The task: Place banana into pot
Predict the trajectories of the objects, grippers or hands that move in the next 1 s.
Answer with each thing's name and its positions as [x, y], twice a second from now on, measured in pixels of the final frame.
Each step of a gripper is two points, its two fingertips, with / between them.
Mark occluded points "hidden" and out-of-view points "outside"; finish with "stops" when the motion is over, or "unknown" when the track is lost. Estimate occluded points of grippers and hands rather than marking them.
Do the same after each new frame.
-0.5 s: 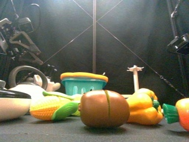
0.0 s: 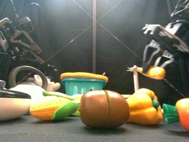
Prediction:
yellow toy banana: [154, 73] [125, 85] [121, 91]
right gripper: [144, 73]/[154, 72] [120, 85]/[129, 84] [115, 92]/[124, 90]

